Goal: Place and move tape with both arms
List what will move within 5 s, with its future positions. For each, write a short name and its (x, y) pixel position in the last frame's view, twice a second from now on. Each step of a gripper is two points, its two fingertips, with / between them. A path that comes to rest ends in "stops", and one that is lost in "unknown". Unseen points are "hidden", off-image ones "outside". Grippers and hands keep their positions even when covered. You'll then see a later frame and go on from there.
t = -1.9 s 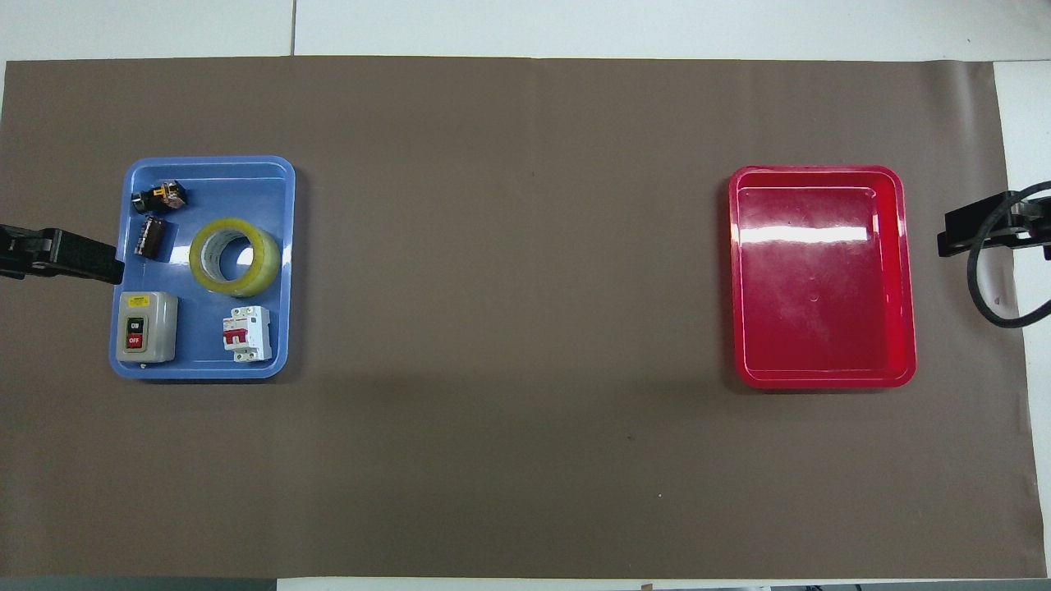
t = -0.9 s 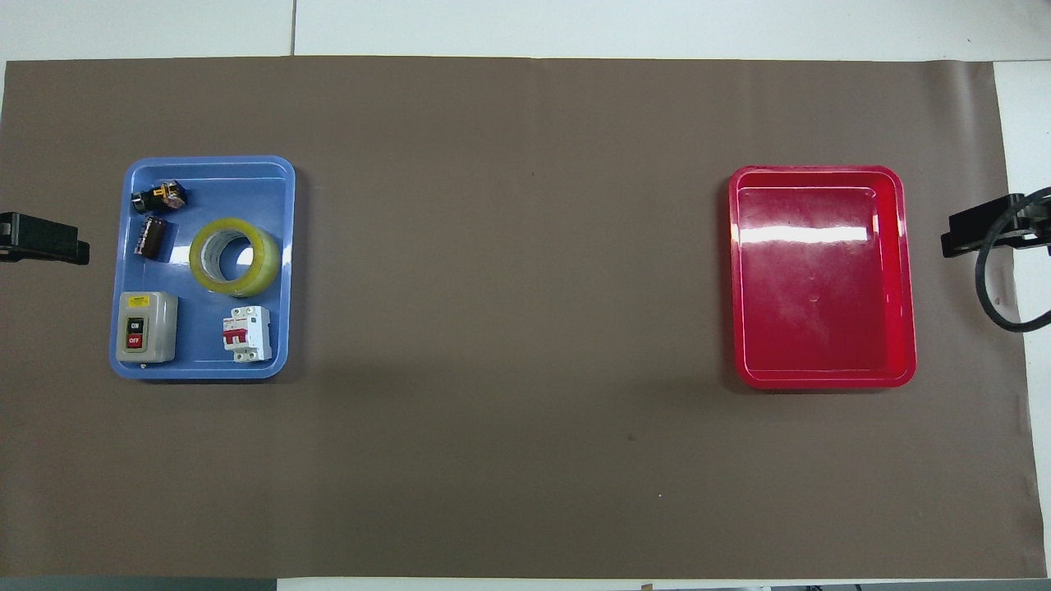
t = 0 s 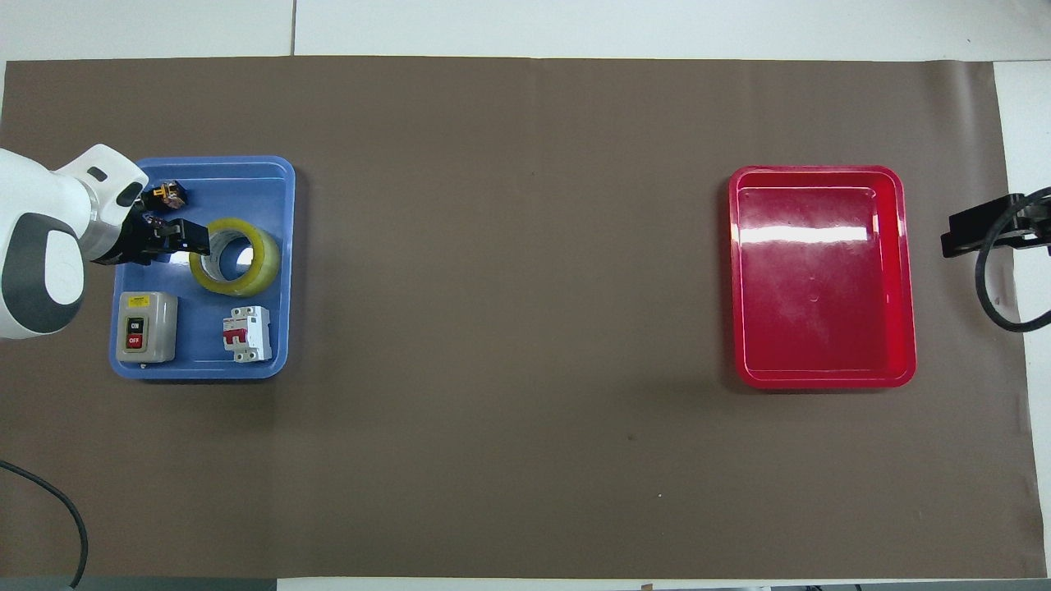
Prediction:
yellow tape roll: (235, 256) (235, 256) (236, 244) (289, 212) (473, 242) (528, 267) stops
robot's left gripper: (198, 244)/(143, 254) (221, 254)/(184, 262) (202, 253)/(189, 256) (256, 217)/(241, 222) (470, 256)/(457, 261) (505, 274)/(493, 280) (490, 253)/(450, 272) (307, 220)/(234, 245) (129, 270)/(41, 282) (138, 298)/(50, 303) (150, 292)/(63, 296)
robot's right gripper: outside/(952, 244) outside/(952, 244) outside/(952, 244) outside/(952, 244) outside/(952, 244) outside/(952, 244) outside/(952, 244) (1049, 242)/(950, 244) (860, 229)/(771, 242) (650, 245)/(581, 255) (575, 254)/(517, 262)

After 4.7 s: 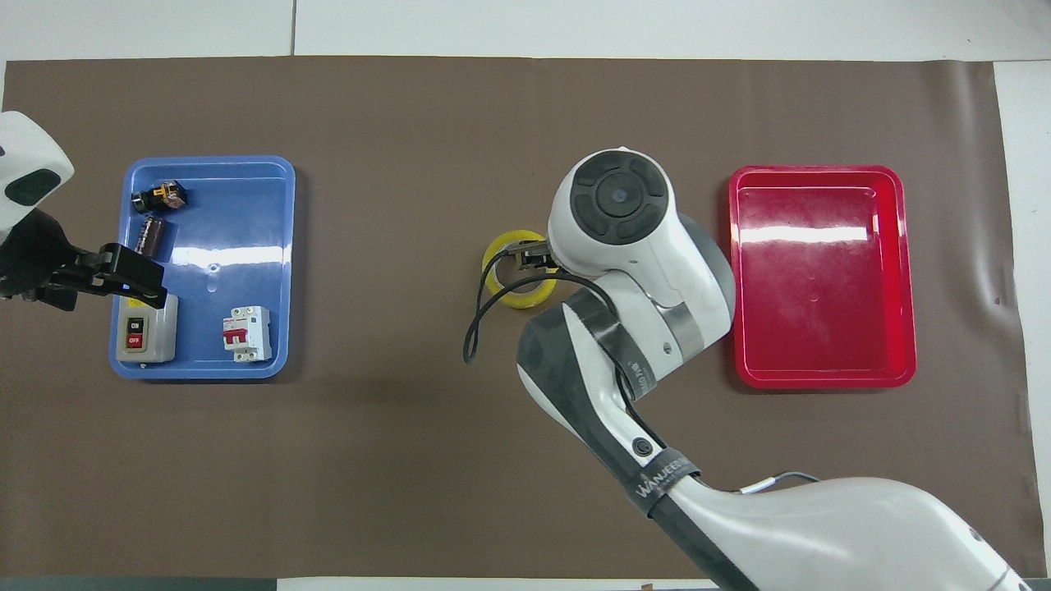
yellow tape roll: (521, 269) (521, 269) (521, 269) (521, 269) (535, 274) (653, 230) (763, 255) (830, 278) (824, 290) stops
robot's left gripper: (152, 296)/(65, 299) (149, 292)/(62, 295) (131, 291)/(43, 296) (135, 286)/(47, 290) (124, 267)/(33, 272) (125, 267)/(34, 272) (124, 267)/(33, 272) (139, 268)/(48, 270) stops
robot's right gripper: (609, 252)/(544, 260) (578, 253)/(521, 263) (583, 258)/(529, 274) (576, 261)/(539, 271) (572, 266)/(560, 269) (691, 219)/(677, 223) (851, 230)/(837, 236) (861, 270)/(848, 275) (851, 277)/(839, 282) (883, 249)/(832, 269) (965, 227)/(885, 229)

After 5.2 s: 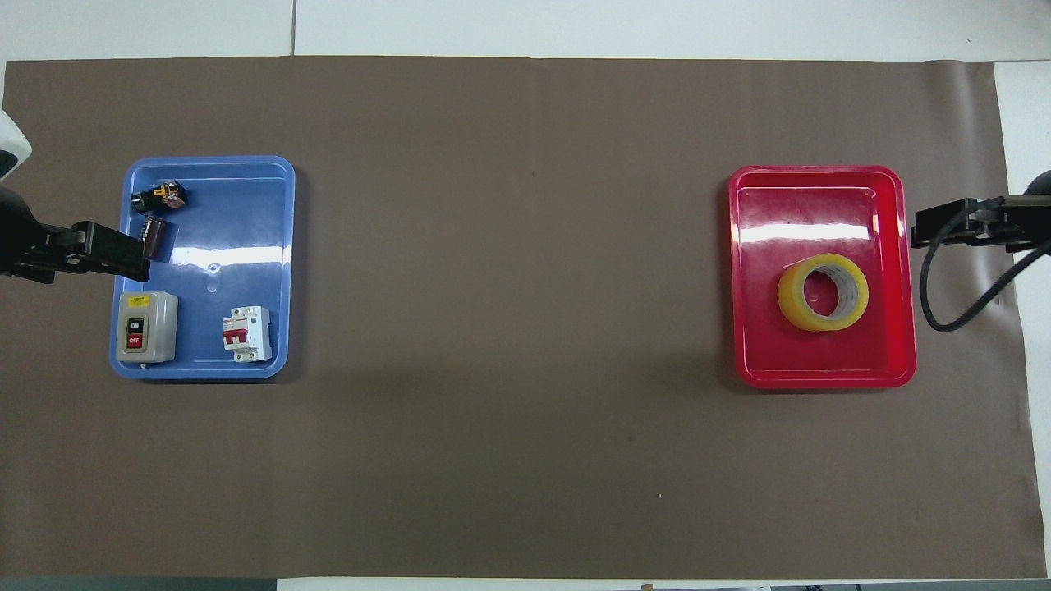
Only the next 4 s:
robot's right gripper: (1006, 238)/(917, 235) outside/(990, 257) outside/(957, 266) (1049, 278)/(944, 273) stops

